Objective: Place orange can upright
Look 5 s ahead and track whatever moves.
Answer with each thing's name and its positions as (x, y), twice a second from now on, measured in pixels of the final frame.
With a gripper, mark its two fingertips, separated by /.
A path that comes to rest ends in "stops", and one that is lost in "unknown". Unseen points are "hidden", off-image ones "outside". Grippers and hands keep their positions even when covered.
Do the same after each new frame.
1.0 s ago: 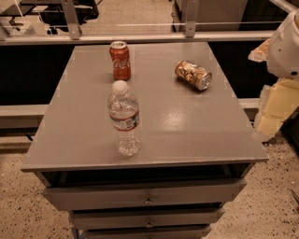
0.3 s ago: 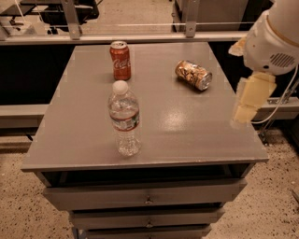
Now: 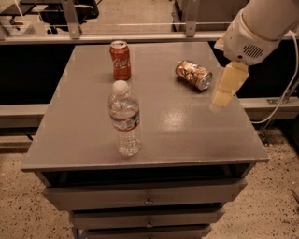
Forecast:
orange can: (193, 75) (193, 75) (193, 75) (193, 75) (193, 75) (193, 74) (193, 71) (192, 62) (187, 56) (183, 56) (179, 56)
robot gripper: (215, 109)/(215, 47) (194, 94)/(204, 43) (180, 86)/(196, 45) (176, 85)/(195, 50) (174, 85)/(194, 55) (177, 84)/(194, 61) (180, 78)/(192, 63) (178, 68)/(189, 54) (173, 60)/(181, 46) (171, 59)/(178, 46) (168, 58)/(174, 46)

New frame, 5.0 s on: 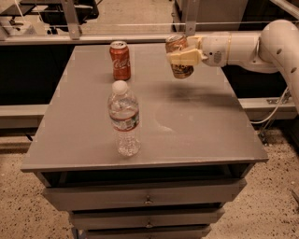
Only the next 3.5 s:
orange can: (179, 56) (178, 64) (178, 70) (180, 74) (183, 76) stops
robot gripper: (168, 58)/(174, 46) (168, 66)/(174, 53) (169, 72)/(175, 58) (171, 76)/(177, 62) (175, 79)/(180, 64) (184, 91)/(189, 57) (209, 88)/(218, 45) (227, 81)/(240, 36)

